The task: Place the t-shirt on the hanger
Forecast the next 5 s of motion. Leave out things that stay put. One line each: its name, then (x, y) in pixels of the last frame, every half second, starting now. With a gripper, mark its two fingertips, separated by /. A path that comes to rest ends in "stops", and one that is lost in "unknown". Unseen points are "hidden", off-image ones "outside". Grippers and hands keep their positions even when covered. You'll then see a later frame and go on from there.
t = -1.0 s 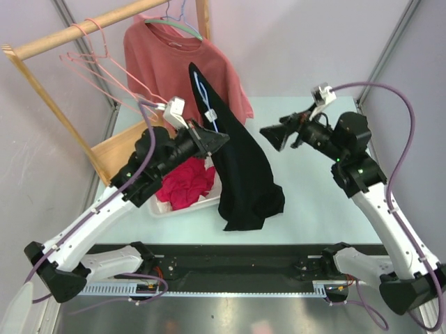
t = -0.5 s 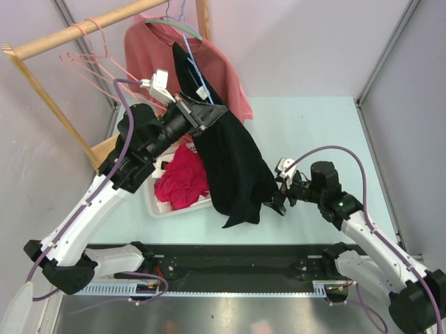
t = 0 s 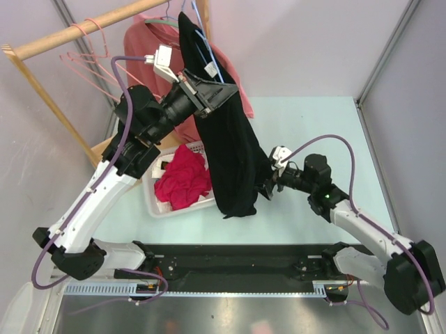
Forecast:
black t-shirt: (224, 132) (216, 122) (206, 116) (195, 107) (193, 107) (192, 110) stops
light blue hanger: (209, 56) (195, 44) (182, 33) (171, 23) (162, 24) (157, 34) (154, 38) stops
robot's left gripper: (236, 85)/(236, 85) (231, 66)/(231, 66) (216, 60)/(216, 60) (201, 41)/(201, 41) (189, 33)/(189, 33) (185, 49)/(186, 47) (179, 52)/(190, 38) (208, 72)/(229, 93) (223, 152)/(219, 177) (239, 150)/(237, 174) (237, 155)/(237, 178)
robot's right gripper: (250, 185)/(261, 162) (226, 175)/(227, 173) (228, 148)/(228, 148) (229, 155)/(240, 140) (235, 153)/(248, 138) (236, 153)/(250, 137) (238, 153)/(252, 137) (250, 154)/(267, 137) (278, 160)/(296, 149) (279, 163)/(296, 152) (279, 164)/(296, 152)

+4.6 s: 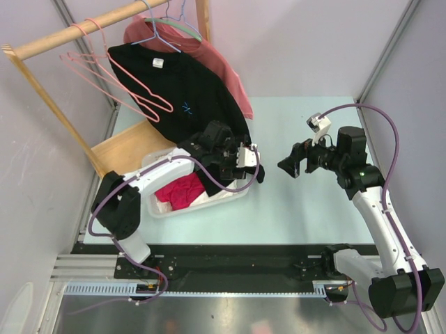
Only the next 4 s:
black t-shirt: (192, 113) (191, 109) (190, 106) (174, 97) (155, 85) (148, 87) (140, 89) (138, 86) (143, 88)
light blue hanger: (155, 38) (155, 38) (155, 38) (151, 37) (146, 36) (142, 37) (138, 38) stops
dusty pink t-shirt: (187, 80) (186, 80) (186, 79) (181, 77) (174, 74) (171, 73) stops
light pink t-shirt: (202, 73) (202, 73) (202, 73) (198, 71) (193, 70) (199, 71) (205, 72) stops
green hanger: (171, 26) (171, 26) (171, 26) (170, 25) (167, 24) (164, 26) (159, 28) stops
pink wire hanger (front): (106, 78) (106, 78) (106, 78) (106, 78) (106, 78) (101, 80) (93, 83) (96, 80) (88, 80)
robot's left gripper: (242, 150)/(241, 174) (237, 155)/(237, 173) (235, 151)/(235, 151) (201, 94)/(201, 94) (182, 91)/(182, 91) (164, 110)/(164, 110) (161, 119)/(161, 139) (221, 125)/(224, 152) (186, 112)/(206, 131)
robot's right gripper: (279, 163)/(296, 152) (279, 164)/(296, 152) (279, 164)/(295, 153) (279, 164)/(296, 152) (282, 162)/(299, 151) (283, 164)/(299, 152) (283, 165)/(299, 153) (284, 164)/(301, 152) (288, 159)/(308, 149)

